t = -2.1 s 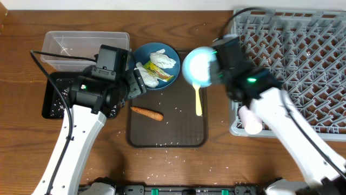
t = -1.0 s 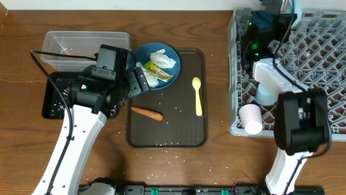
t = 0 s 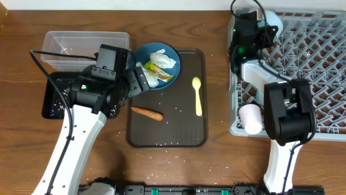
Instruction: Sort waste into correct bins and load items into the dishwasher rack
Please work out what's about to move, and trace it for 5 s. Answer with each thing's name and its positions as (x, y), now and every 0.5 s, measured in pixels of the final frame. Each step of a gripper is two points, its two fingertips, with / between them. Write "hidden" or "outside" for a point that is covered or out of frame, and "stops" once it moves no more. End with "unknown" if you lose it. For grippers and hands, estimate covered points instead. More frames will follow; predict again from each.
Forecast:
light blue bowl: (270, 25) (261, 38) (258, 42) (258, 42) (258, 42) hidden hidden hidden hidden hidden hidden
yellow wrapper: (157, 72) (157, 72) (157, 72) (157, 72) (157, 72) (157, 72) (157, 72) (157, 72) (156, 74) (156, 60) (114, 46)
crumpled white napkin: (147, 76) (147, 76) (147, 76) (147, 76) (147, 76) (147, 76) (147, 76) (148, 76) (150, 76) (149, 61) (105, 53)
robot's left gripper: (117, 90)/(143, 79) (117, 90)/(143, 80) (117, 90)/(143, 80) (117, 90)/(143, 80) (117, 89)/(143, 79) (133, 75)/(156, 68) (143, 73)/(161, 62) (146, 75)/(160, 66) (153, 71)/(154, 71) (150, 48)/(151, 48) (103, 34)/(104, 34)
robot's right gripper: (275, 29)/(275, 29) (251, 30)/(272, 26) (216, 27)/(244, 20) (175, 52)/(194, 50) (165, 60)/(183, 58) (190, 56)/(214, 56) (220, 56)/(247, 58) stops

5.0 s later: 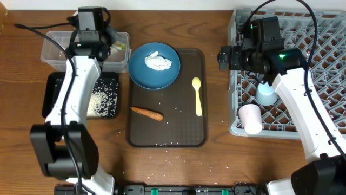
dark blue plate: (155, 66) (155, 66) (155, 66) (155, 66) (155, 66) (155, 66) (155, 66) (155, 66) (155, 66) (154, 72) (164, 70)
crumpled white napkin: (158, 62) (158, 62) (158, 62) (158, 62) (162, 62) (129, 42) (108, 52) stops
robot's left gripper: (103, 34)/(104, 34) (95, 40)/(105, 30) (143, 52)/(157, 44) (152, 65)/(166, 58) (159, 64)/(160, 64) (123, 35)/(124, 35) (91, 51)/(107, 38) (78, 60)/(100, 43) (77, 69)/(100, 53) stops
robot's right gripper: (218, 57)/(245, 58) (218, 57)/(245, 58) (218, 58)/(245, 59) (218, 62)/(245, 62) (218, 63)/(245, 62) (218, 62)/(245, 62) (217, 56)/(243, 56) (169, 49)/(194, 47) (167, 62)/(185, 62) (177, 70)/(177, 70) (187, 70)/(187, 70)

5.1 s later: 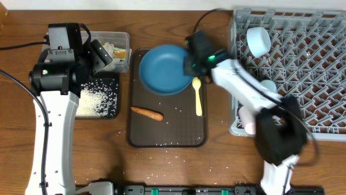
dark blue plate: (166, 69) (284, 24) hidden hidden hidden hidden hidden hidden (321, 42) stops
robot's left gripper: (77, 71)/(101, 53) (77, 71)/(102, 53) (77, 71)/(102, 53) (77, 71)/(102, 53) (77, 71)/(102, 53) (77, 71)/(102, 53) (77, 71)/(102, 53) (79, 72)/(103, 53) (128, 106)/(139, 90) (145, 114)/(153, 103) (141, 119)/(148, 110)
robot's right gripper: (195, 64)/(195, 64) (332, 37)/(332, 37) outside outside (343, 20)/outside (315, 26)/(342, 8) (285, 18)/(320, 2) (229, 43)/(251, 33) (232, 47)/(256, 39) (232, 51)/(255, 44) (233, 52)/(257, 46)

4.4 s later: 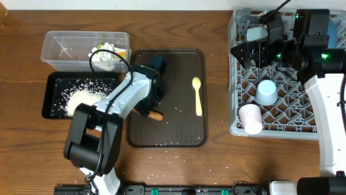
orange carrot: (147, 113) (145, 109) (142, 105) (139, 101) (82, 94) (83, 102) stops
robot's left gripper: (145, 113)/(154, 101) (143, 119)/(150, 110) (142, 116)/(144, 114) (132, 97)/(134, 94) (69, 95)/(70, 91) (78, 104)/(80, 99) (73, 105)/(79, 93) (62, 101)/(70, 82) (76, 100)/(88, 83) (76, 102)/(92, 79) (75, 103)/(93, 78)
robot's right gripper: (232, 50)/(255, 43) (232, 52)/(257, 46) (233, 53)/(257, 46) (233, 53)/(257, 46) (233, 53)/(257, 46) (233, 52)/(257, 46) (233, 51)/(258, 45) (184, 65)/(212, 55) (165, 78)/(191, 67) (163, 72)/(186, 65) (180, 82)/(200, 79)

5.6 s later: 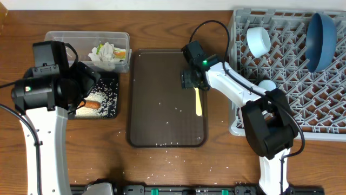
dark blue plate: (321, 42) (321, 42) (321, 42) (321, 42) (321, 42) (321, 42) (320, 42) (303, 46) (291, 49) stops
yellow spoon: (197, 96) (198, 96) (197, 97) (196, 101) (218, 84) (237, 74) stops
robot's right gripper: (185, 82)/(202, 81) (188, 85)/(201, 84) (193, 85)/(199, 85) (191, 88)/(197, 88) (211, 64)/(218, 65) (244, 49)/(255, 49) (235, 56)/(264, 56) (272, 69)/(314, 68) (301, 70)/outside (275, 96)/(309, 101) (260, 109)/(289, 111)

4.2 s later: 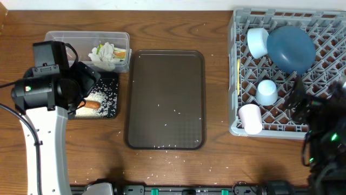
robot's left gripper: (75, 104)/(93, 77) (75, 104)/(93, 77) (75, 104)/(93, 77) (75, 104)/(93, 77) (74, 83)/(96, 61) (81, 79)/(112, 74) (89, 110)/(117, 106) (92, 113)/(119, 109) stops
robot's right gripper: (296, 77)/(338, 85) (266, 103)/(298, 106) (257, 109)/(287, 111) stops

